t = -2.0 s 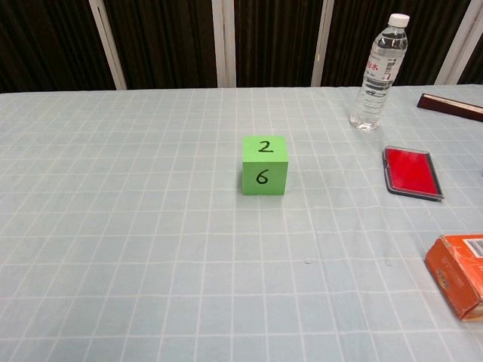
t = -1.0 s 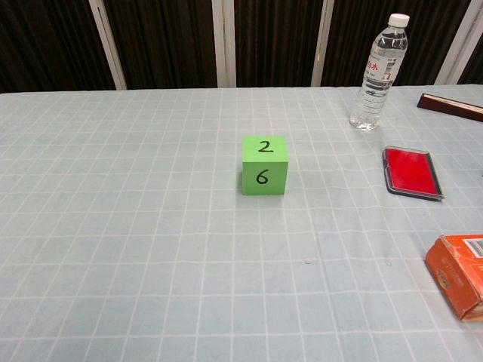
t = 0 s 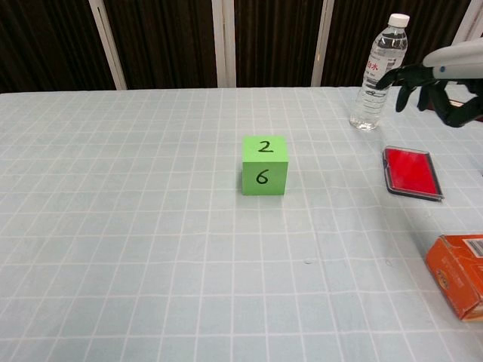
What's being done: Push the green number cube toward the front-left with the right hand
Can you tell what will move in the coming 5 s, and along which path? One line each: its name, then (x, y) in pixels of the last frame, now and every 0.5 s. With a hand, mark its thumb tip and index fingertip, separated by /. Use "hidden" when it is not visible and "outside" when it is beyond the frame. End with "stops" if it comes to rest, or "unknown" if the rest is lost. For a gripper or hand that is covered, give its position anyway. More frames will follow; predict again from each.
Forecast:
green number cube: (264, 164) (264, 164) (264, 164) (264, 164) (264, 164) (260, 172) (261, 176) (256, 185) (253, 192) (242, 202) (239, 207)
five-fingered robot hand: (435, 92)/(378, 87) (362, 108)/(317, 98) (337, 130)/(299, 121) (323, 136)/(290, 129) (308, 139)/(279, 135) (298, 141)/(274, 144) (307, 144)/(283, 152) (313, 157)/(283, 166) (318, 173)/(284, 187) (305, 204)/(264, 224) (282, 232)/(238, 258)

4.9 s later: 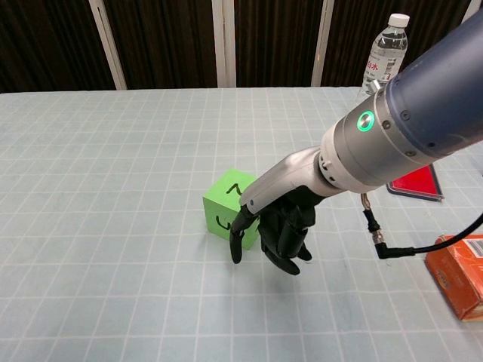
green number cube: (239, 207) (239, 207) (239, 207) (239, 207) (239, 207) (229, 206) (220, 206) (214, 207) (211, 197) stops
five-fingered robot hand: (281, 235)/(237, 262) (285, 219)/(241, 244) (334, 218)/(281, 254) (334, 208)/(282, 236) (319, 211)/(264, 229) (292, 210)/(239, 227) (256, 218)/(208, 235) (219, 223)/(177, 234) (207, 214)/(170, 220) (221, 220)/(177, 229) (309, 167)/(257, 177)

